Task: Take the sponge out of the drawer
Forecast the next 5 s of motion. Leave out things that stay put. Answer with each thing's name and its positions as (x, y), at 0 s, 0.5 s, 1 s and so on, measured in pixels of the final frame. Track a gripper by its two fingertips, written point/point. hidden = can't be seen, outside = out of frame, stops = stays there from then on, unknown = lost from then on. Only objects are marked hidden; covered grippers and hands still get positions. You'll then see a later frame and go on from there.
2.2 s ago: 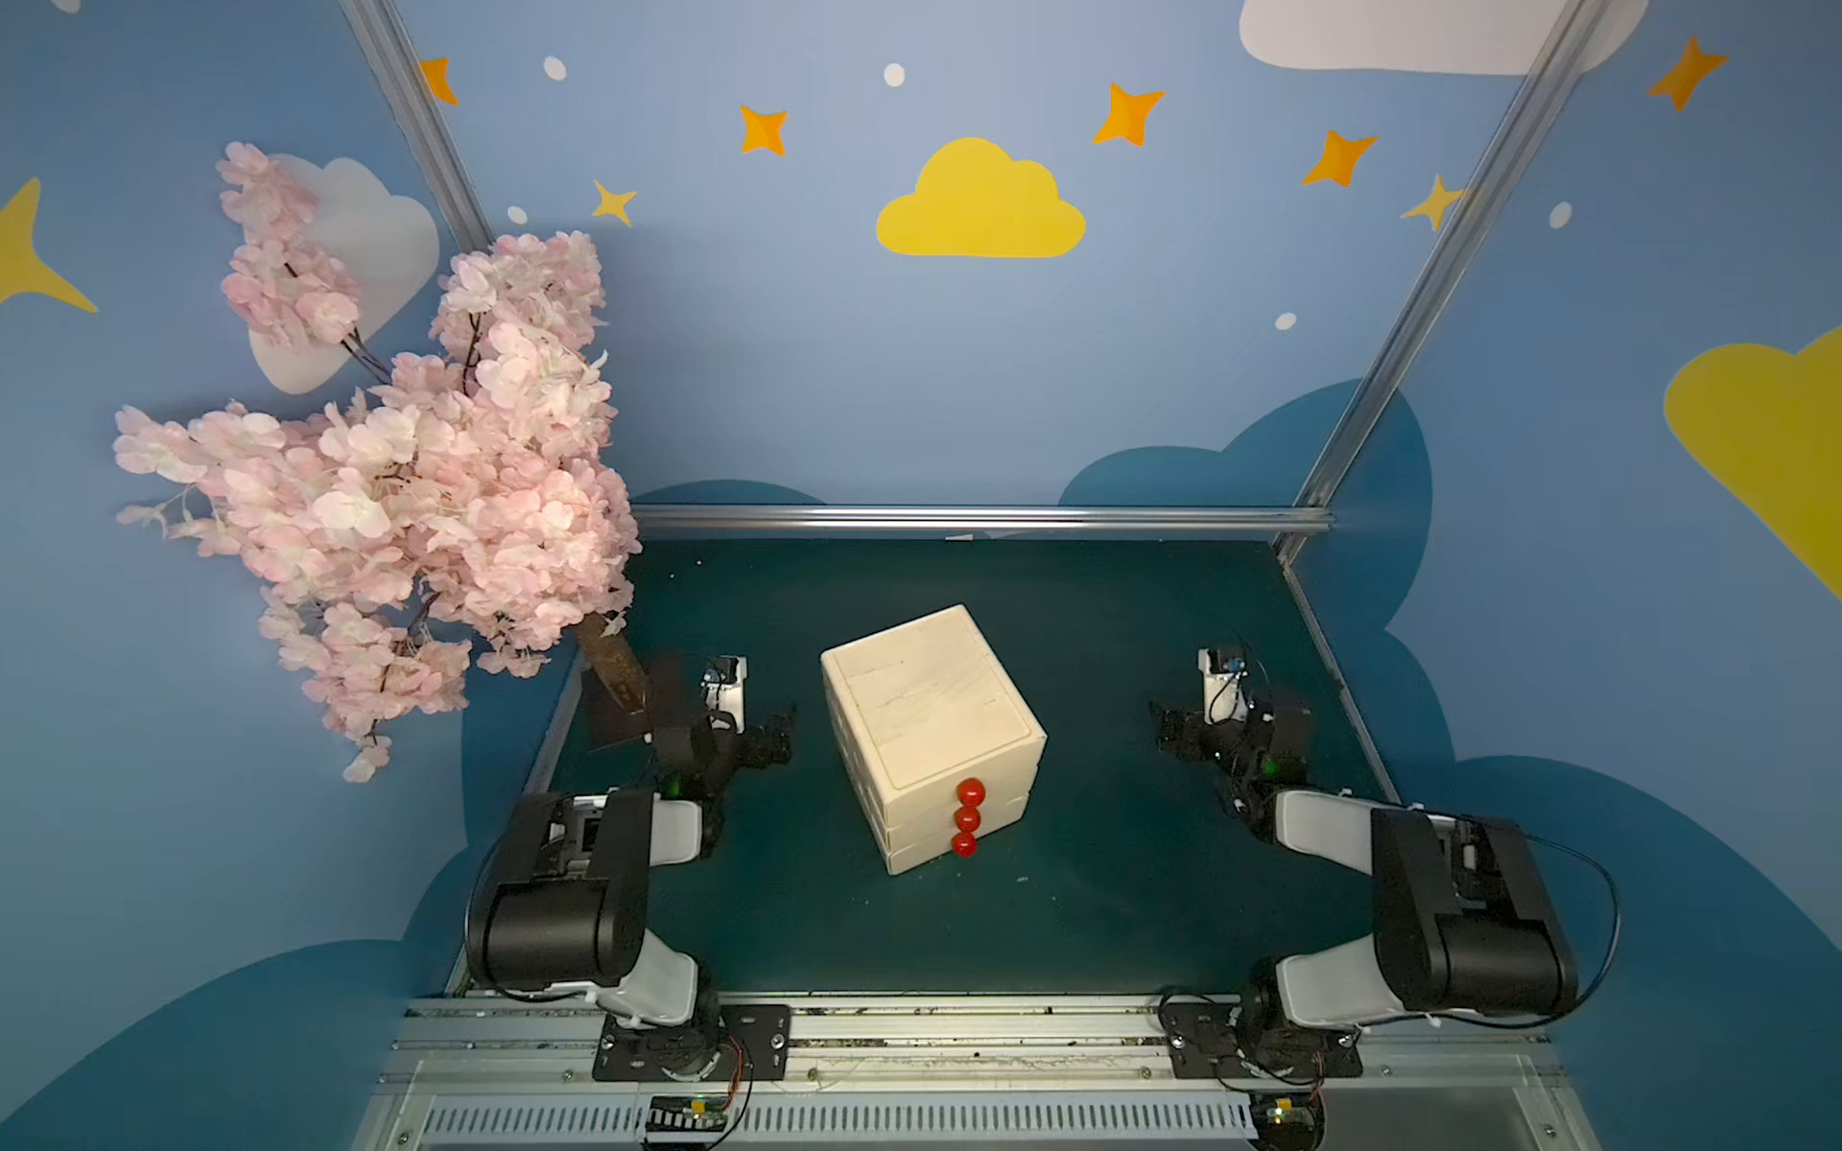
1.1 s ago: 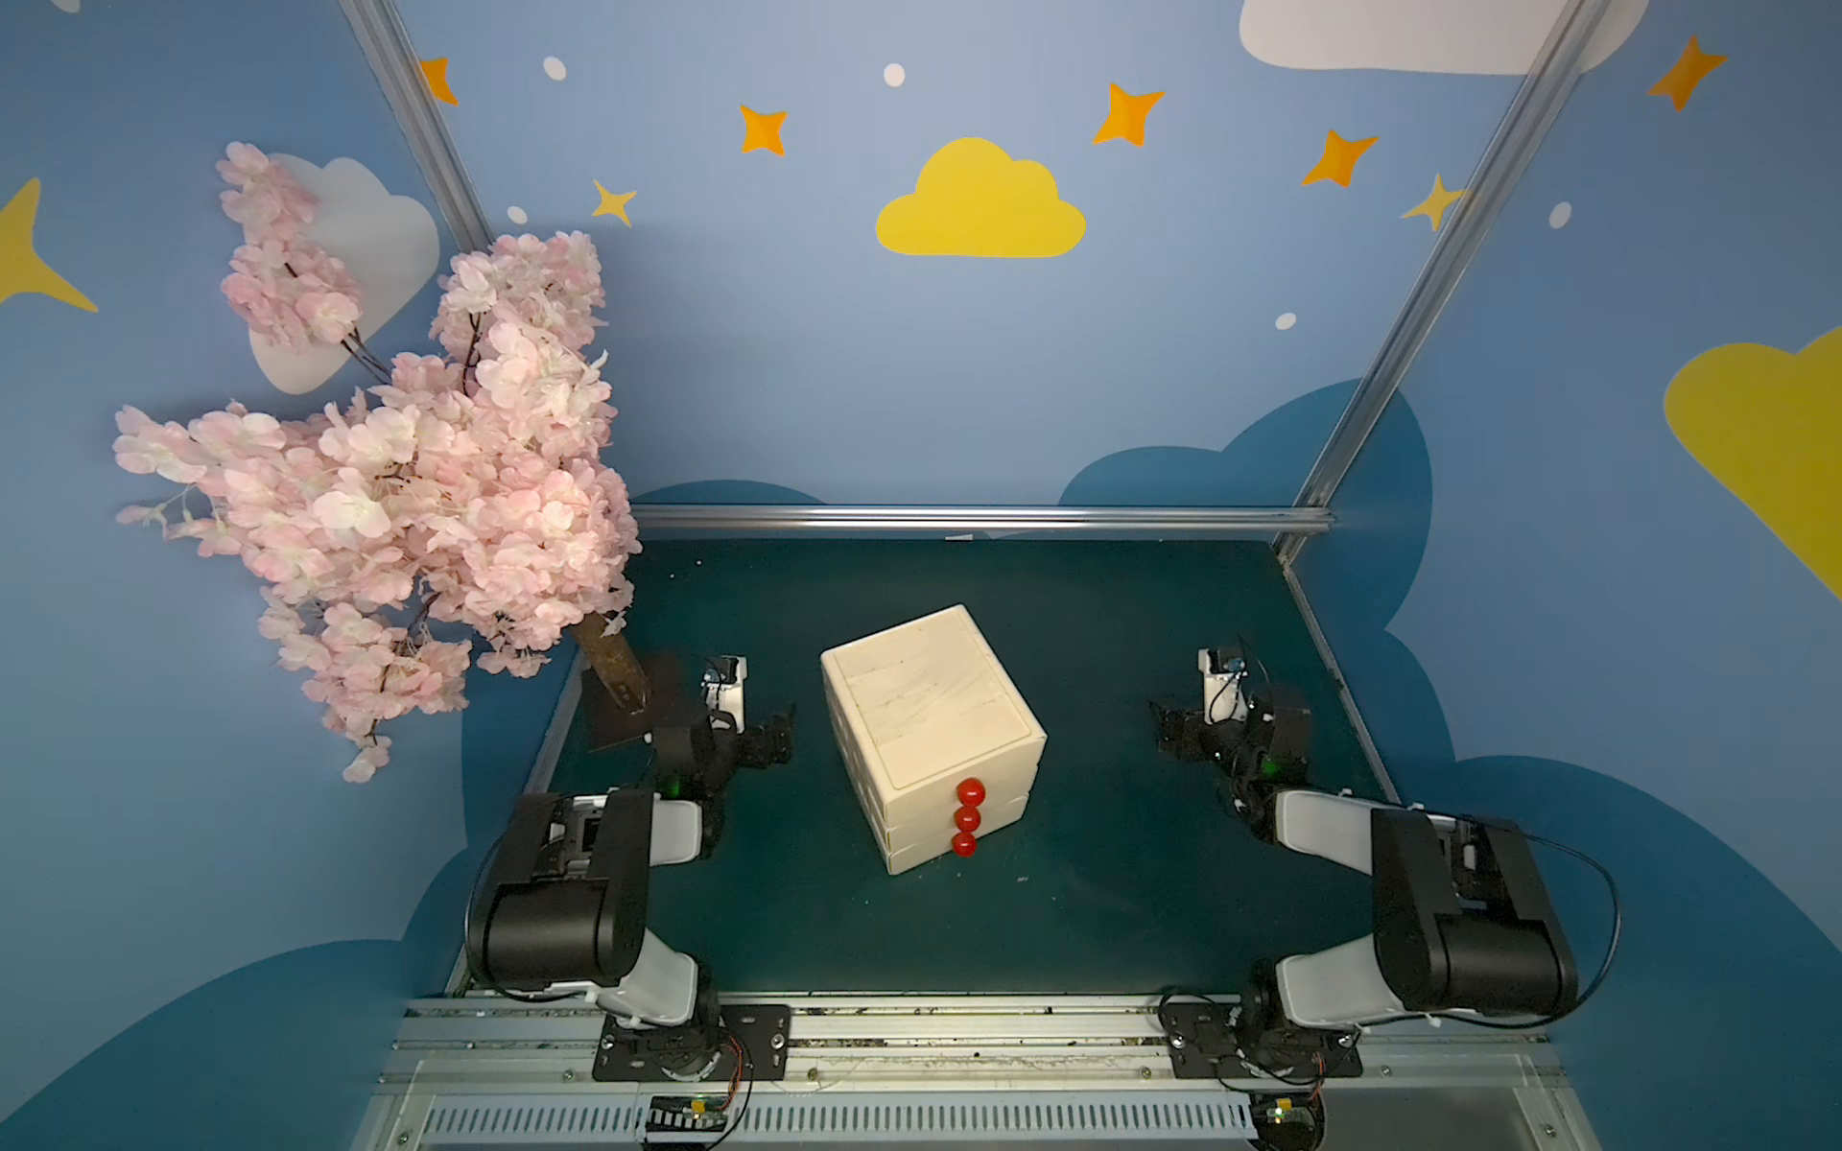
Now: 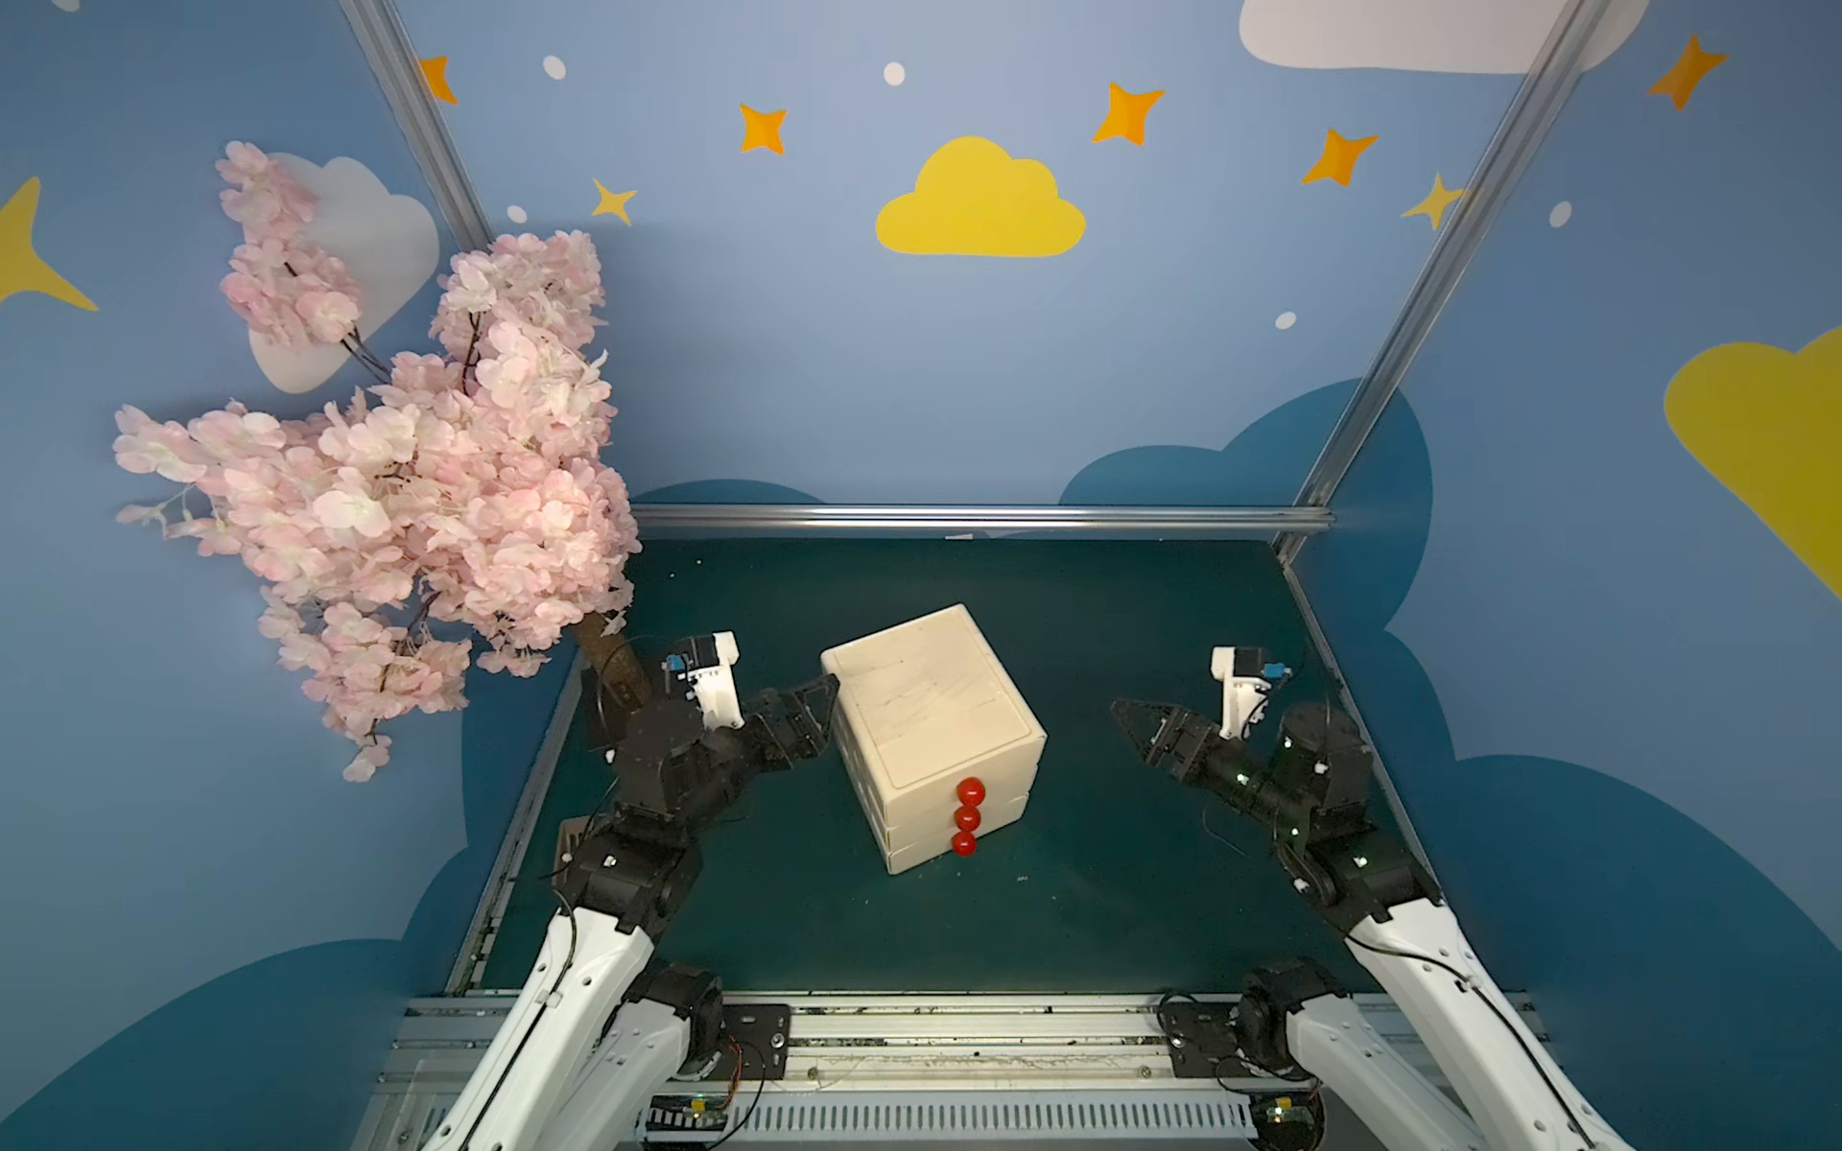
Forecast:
cream drawer cabinet: (932, 737) (932, 737) (934, 737) (947, 735) (969, 715) (973, 711) (964, 706) (953, 699) (932, 685) (930, 679) (938, 668)
cream drawer with red knob: (932, 719) (932, 719) (934, 719) (947, 716) (971, 691) (976, 685) (967, 680) (956, 673) (935, 653) (932, 647) (944, 636)
left gripper: (829, 737)/(838, 676) (871, 775)/(894, 721) (878, 790)/(900, 748) (933, 794)/(938, 781) (973, 773)/(977, 764) (931, 736)/(952, 691) (917, 699)/(934, 661) (915, 662)/(921, 645) (910, 630)/(915, 619) (907, 616)/(912, 604) (907, 601)/(910, 590)
right gripper: (1131, 748)/(1111, 702) (1098, 730)/(1081, 698) (1073, 719)/(1055, 691) (1025, 682)/(1017, 670) (1004, 628)/(998, 620) (1114, 603)/(1092, 575) (1094, 624)/(1077, 601) (1033, 656)/(1027, 645) (1010, 613)/(1004, 604) (1001, 607)/(996, 599) (996, 578)/(993, 570)

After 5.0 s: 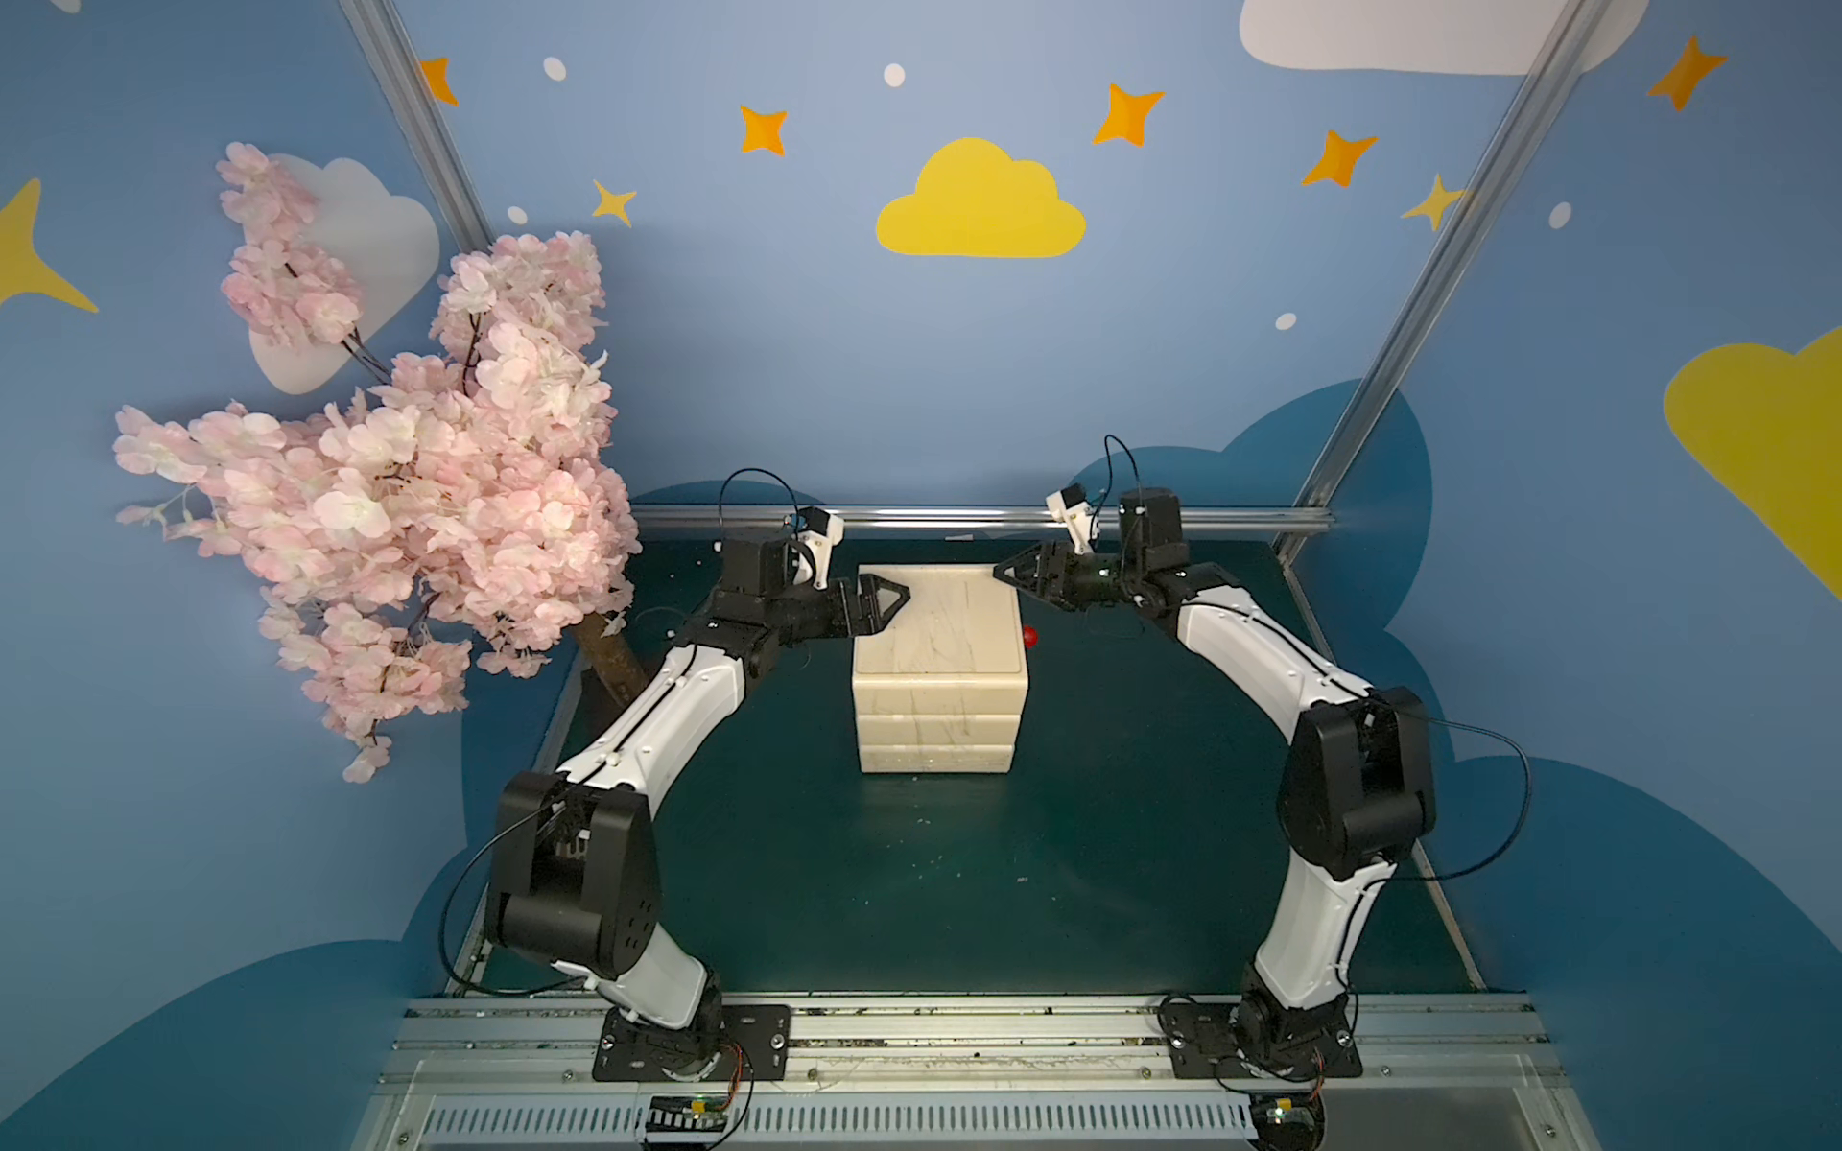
cream drawer with red knob: (944, 636) (950, 636) (950, 636) (950, 636) (946, 636) (944, 636) (977, 636) (1029, 636) (1051, 637) (1065, 639) (1072, 639)
left gripper: (907, 601)/(910, 590) (907, 590)/(912, 578) (914, 627)/(938, 585) (969, 646)/(991, 620) (992, 643)/(1001, 632) stops
right gripper: (996, 578)/(993, 570) (1013, 575)/(1007, 564) (1097, 608)/(1077, 580) (1056, 640)/(1044, 619) (1030, 642)/(1025, 626) (1027, 640)/(1025, 629) (1056, 638)/(1053, 629) (1101, 636)/(1098, 627) (1120, 637)/(1117, 628) (1134, 641)/(1131, 632) (1162, 642)/(1159, 616)

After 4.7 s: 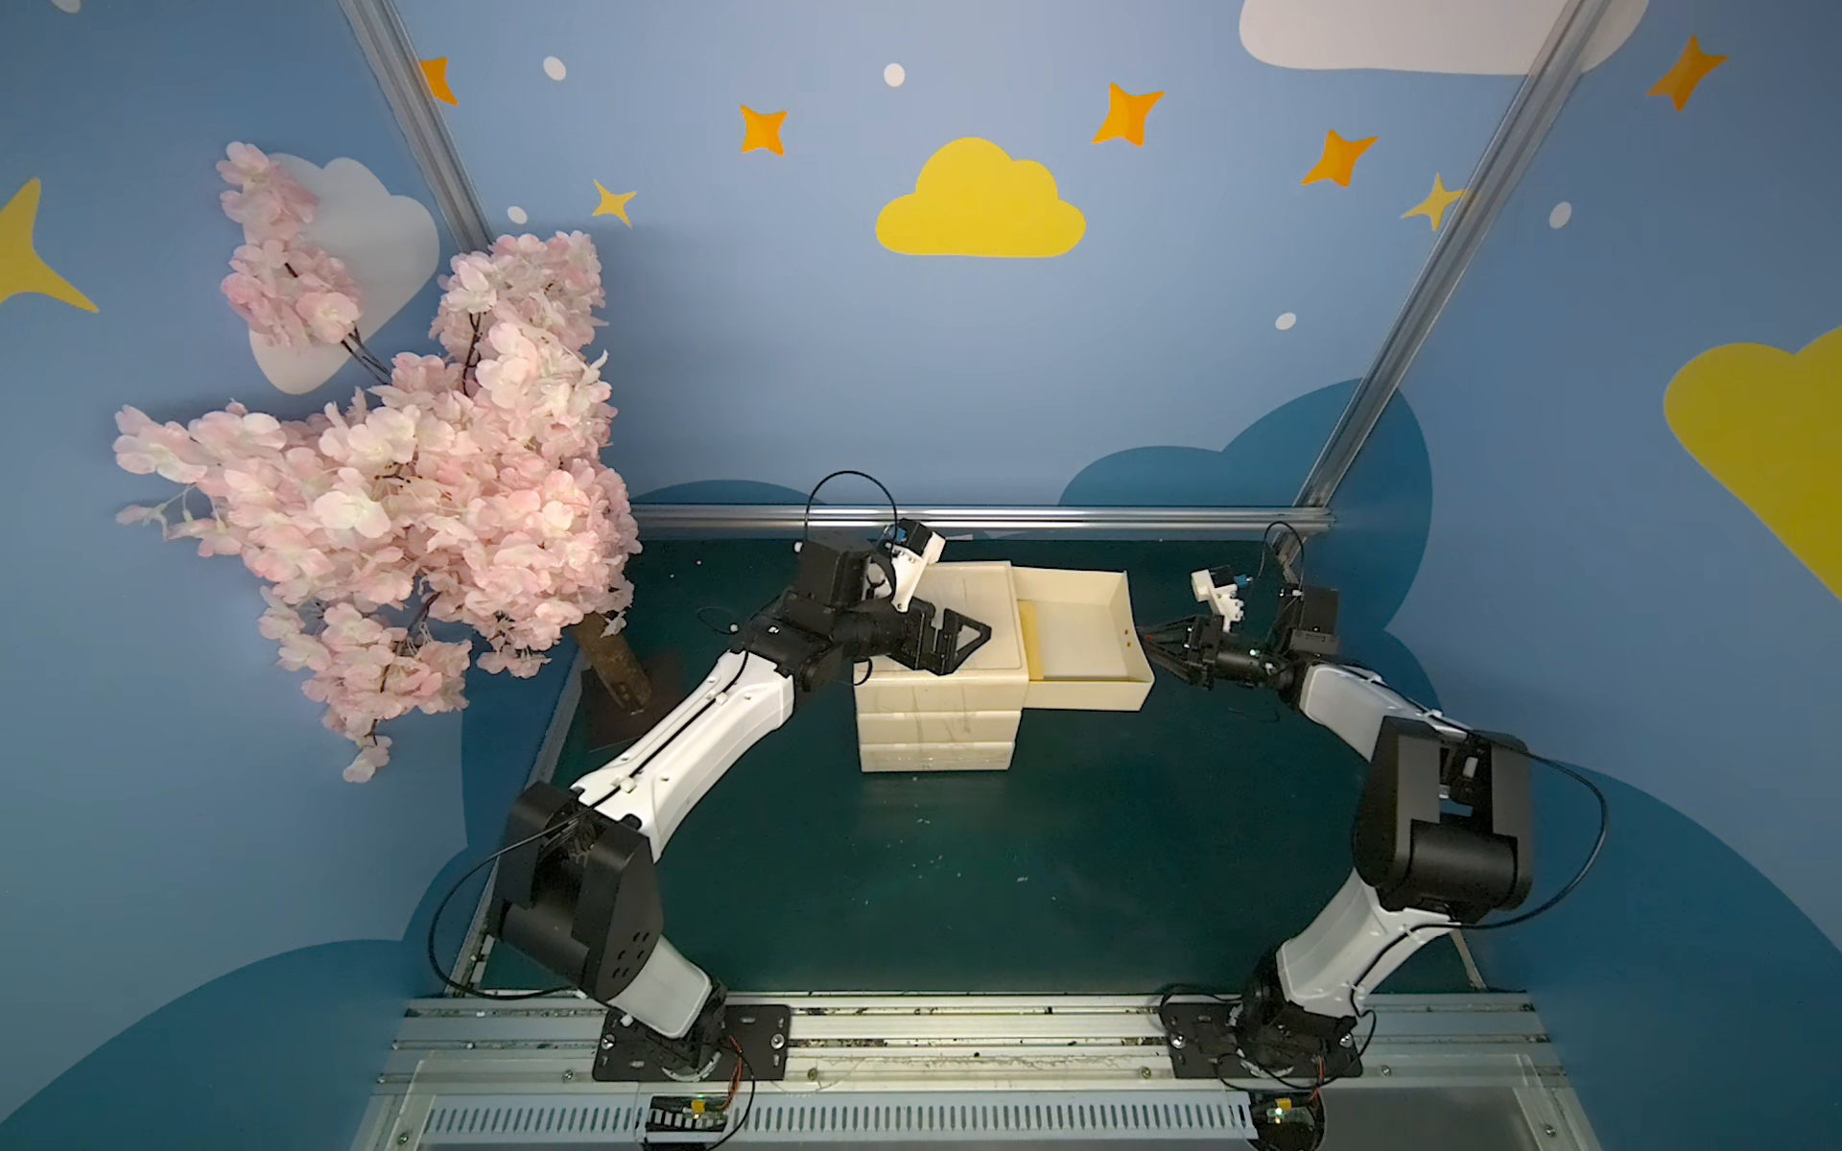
yellow sponge: (1001, 642) (1007, 642) (1007, 642) (1007, 642) (1010, 639) (1033, 626) (1062, 611) (1056, 628) (1033, 655) (1022, 662) (1016, 659)
right gripper: (1140, 642)/(1137, 633) (1177, 642)/(1174, 604) (1105, 625)/(1090, 597) (1047, 642)/(1037, 623) (1029, 641)/(1023, 630) (1052, 624)/(1046, 616) (1082, 606)/(1076, 597) (1071, 618)/(1065, 609) (1041, 637)/(1035, 628) (1025, 642)/(1019, 633) (1019, 642)/(1010, 630)

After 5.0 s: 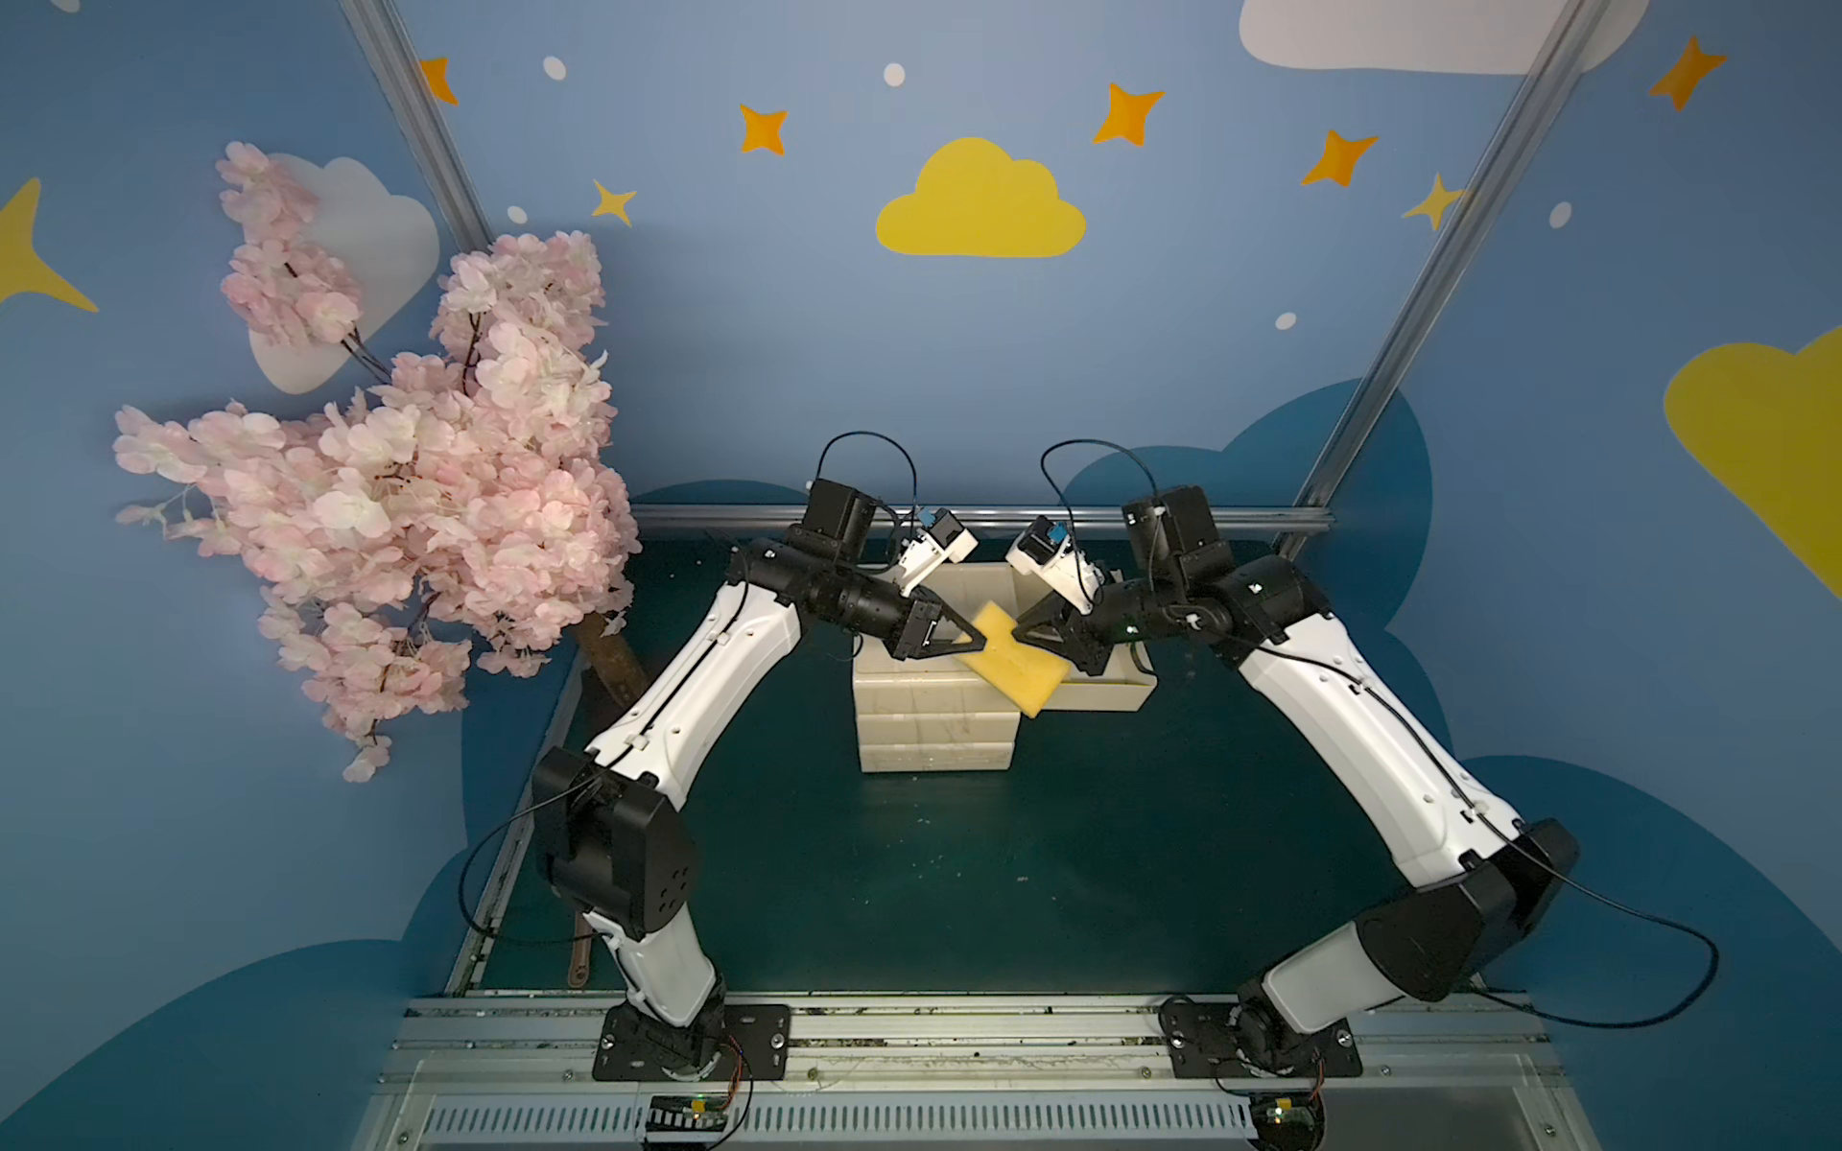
yellow sponge: (1016, 659) (1010, 724) (1003, 788) (1017, 821) (1042, 837) (1062, 834) (1074, 829) stops
left gripper: (981, 647)/(987, 642) (976, 720)/(982, 713) (971, 792)/(977, 784) (992, 824)/(998, 814) (1018, 839)/(1022, 827) (1038, 838)/(1041, 826) (1050, 837)/(1053, 826) (1062, 843)/(1065, 814) (1085, 834)/(1082, 783) (984, 715)/(1003, 656) (930, 657)/(956, 599)
right gripper: (1019, 642)/(1010, 630) (1063, 640)/(1050, 609) (1108, 639)/(1089, 587) (1127, 644)/(1105, 583) (1133, 649)/(1110, 586) (1143, 652)/(1120, 585) (1148, 653)/(1125, 584) (1148, 653)/(1125, 584) (1137, 650)/(1117, 587) (1115, 614)/(1090, 565) (1078, 621)/(1057, 597)

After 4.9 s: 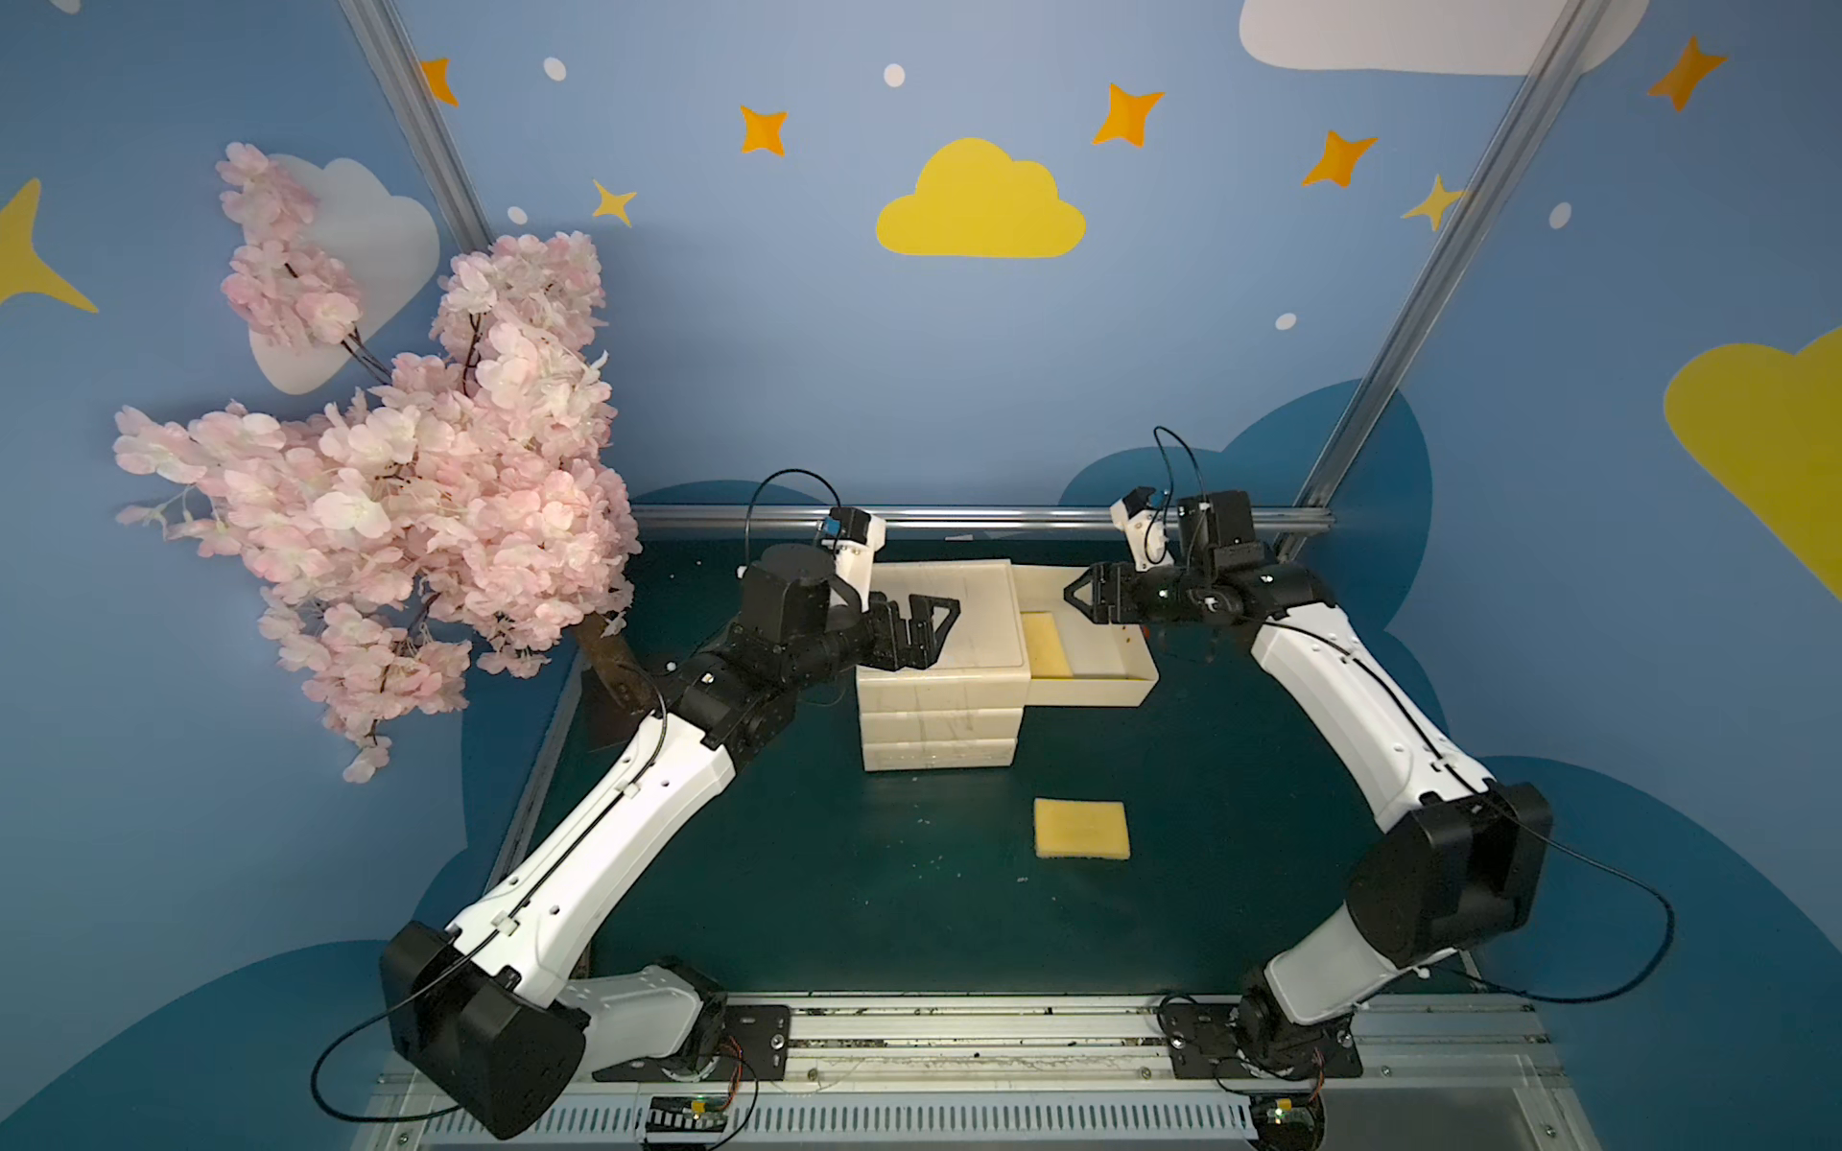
yellow sponge: (1033, 650) (1033, 650) (1038, 646) (1074, 599) (1068, 601) (1052, 618) (1042, 627) (1032, 637) (1015, 715) (997, 801) (993, 832)
left gripper: (935, 659)/(961, 601) (909, 647)/(935, 587) (906, 645)/(932, 591) (923, 628)/(958, 581) (968, 632)/(993, 600) (1010, 639)/(1021, 622) (1007, 640)/(1016, 627) (1005, 641)/(1011, 632) (991, 719)/(997, 711) (978, 806)/(983, 796) (981, 837)/(984, 826)
right gripper: (1085, 616)/(1062, 590) (1049, 640)/(1038, 626) (1044, 640)/(1038, 631) (1089, 588)/(1083, 580) (1076, 587)/(1071, 578) (1055, 602)/(1046, 591) (1065, 622)/(1039, 594) (1075, 641)/(1032, 598) (1112, 633)/(1079, 577) (1152, 623)/(1132, 556) (1166, 627)/(1146, 558)

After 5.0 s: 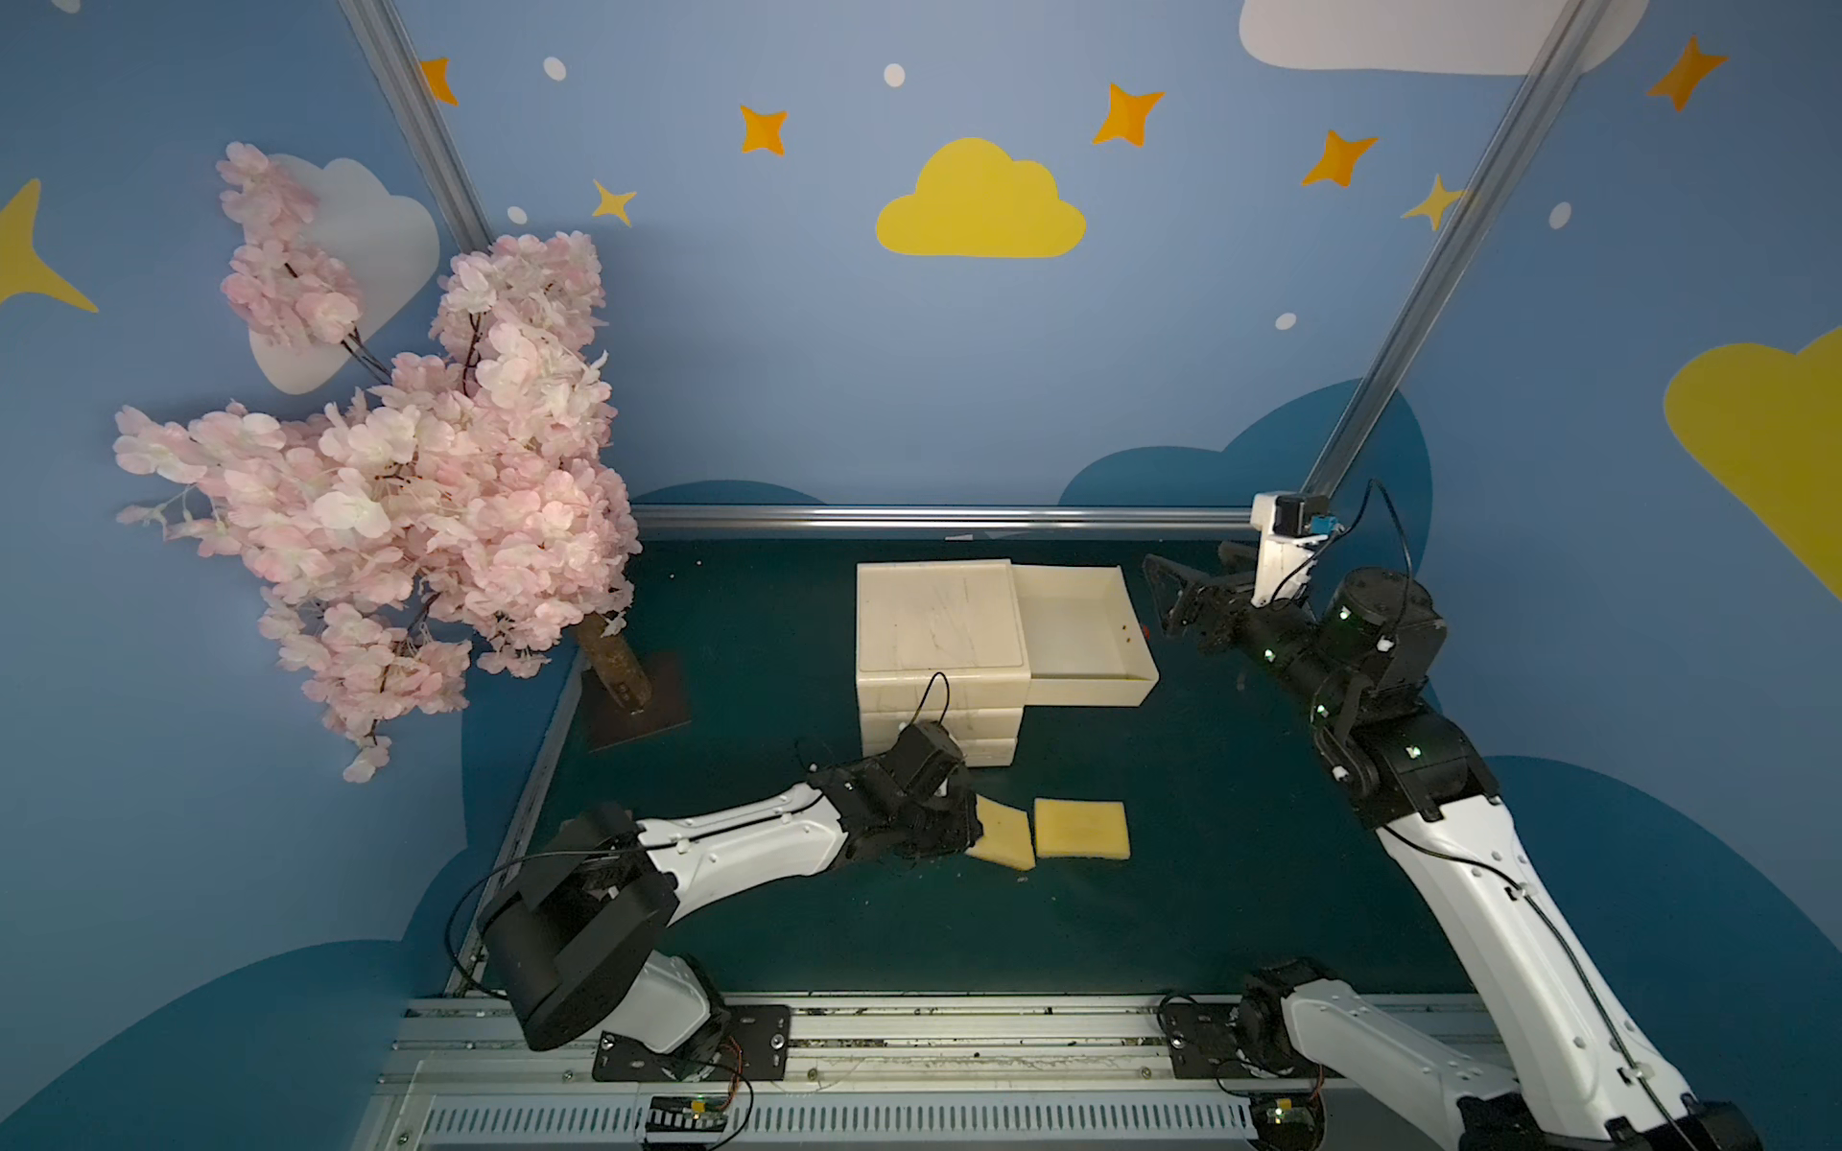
cream drawer with red knob: (1076, 636) (1076, 636) (1075, 636) (1074, 636) (1074, 636) (1074, 636) (1071, 636) (1048, 634) (1006, 632) (958, 630) (958, 630)
left gripper: (981, 837)/(984, 826) (973, 834)/(976, 823) (966, 838)/(969, 818) (960, 839)/(964, 811) (950, 820)/(961, 778) (923, 738)/(950, 681) (895, 634)/(911, 604) (911, 619)/(920, 600) (918, 614)/(924, 601) (917, 619)/(923, 606) (938, 630)/(952, 609)
right gripper: (1166, 627)/(1146, 558) (1166, 627)/(1146, 558) (1161, 627)/(1141, 560) (1156, 627)/(1136, 562) (1152, 624)/(1135, 563) (1167, 619)/(1155, 566) (1194, 646)/(1203, 604) (1145, 655)/(1141, 625) (1093, 654)/(1085, 632) (1048, 647)/(1039, 630) (1058, 655)/(1048, 635)

